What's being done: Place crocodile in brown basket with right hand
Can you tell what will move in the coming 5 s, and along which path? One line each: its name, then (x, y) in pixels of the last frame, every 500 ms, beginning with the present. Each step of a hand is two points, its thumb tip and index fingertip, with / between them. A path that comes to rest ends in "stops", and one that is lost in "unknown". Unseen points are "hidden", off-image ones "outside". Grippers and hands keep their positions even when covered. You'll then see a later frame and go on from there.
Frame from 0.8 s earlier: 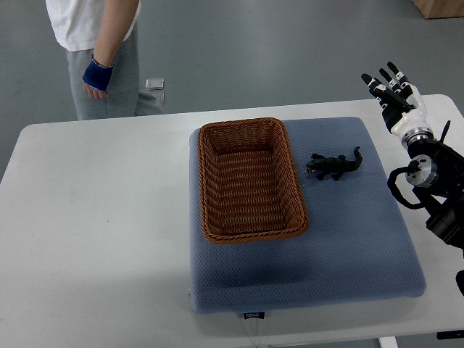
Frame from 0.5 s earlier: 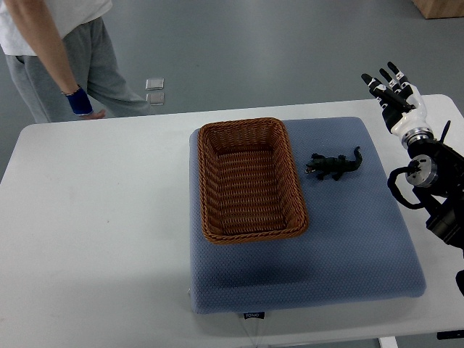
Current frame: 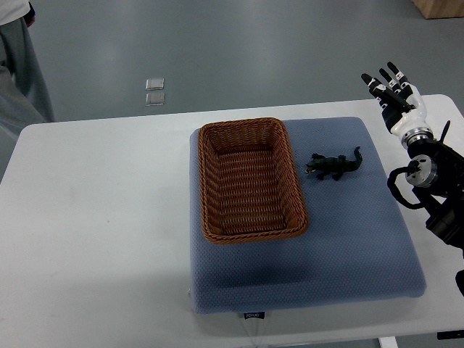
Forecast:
dark toy crocodile: (334, 165) (334, 165) (334, 165) (334, 165) (334, 165) (334, 165) (335, 166) (341, 157) (351, 141) (350, 108) (272, 108)
right robot hand: (375, 89)/(390, 64) (377, 90)/(392, 64) (368, 115)/(364, 87) (360, 139)/(336, 110) (351, 164)/(307, 133) (355, 175)/(319, 143) (357, 178)/(330, 152) (364, 169)/(342, 146) (373, 155)/(356, 129) (372, 124)/(355, 96) (300, 122)/(276, 95)

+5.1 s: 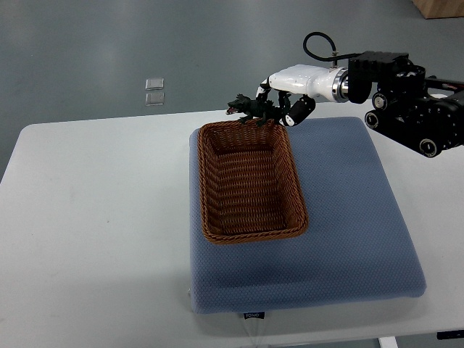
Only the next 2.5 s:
dark toy crocodile: (255, 109) (247, 135) (239, 161) (249, 171) stops
right robot hand: (285, 123)/(259, 96) (276, 144)/(249, 120) (266, 165)/(240, 143) (274, 148)/(241, 118) (312, 54)/(318, 10) (389, 67)/(396, 36)

